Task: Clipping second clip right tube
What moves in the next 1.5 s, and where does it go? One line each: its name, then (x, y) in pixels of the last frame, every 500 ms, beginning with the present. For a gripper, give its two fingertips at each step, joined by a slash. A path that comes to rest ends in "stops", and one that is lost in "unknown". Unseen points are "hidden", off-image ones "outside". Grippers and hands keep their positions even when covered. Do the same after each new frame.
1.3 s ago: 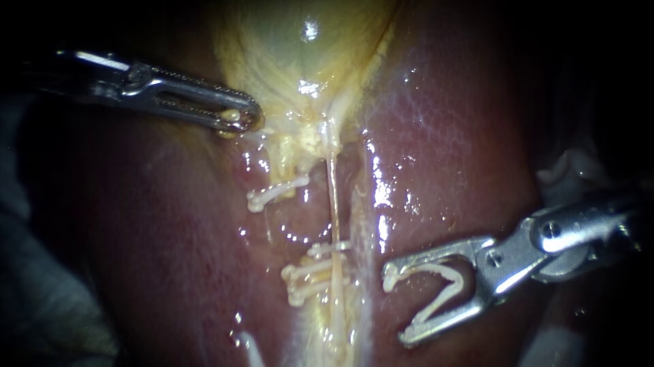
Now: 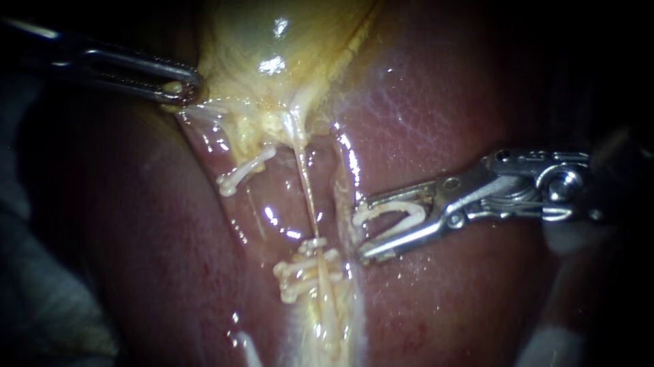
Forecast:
white surgical clip: (390, 223) (355, 213) (316, 222) (312, 230)
right gripper: (356, 206)/(361, 256) (324, 200)/(320, 236) (285, 210)/(280, 244) (276, 222)/(276, 255)

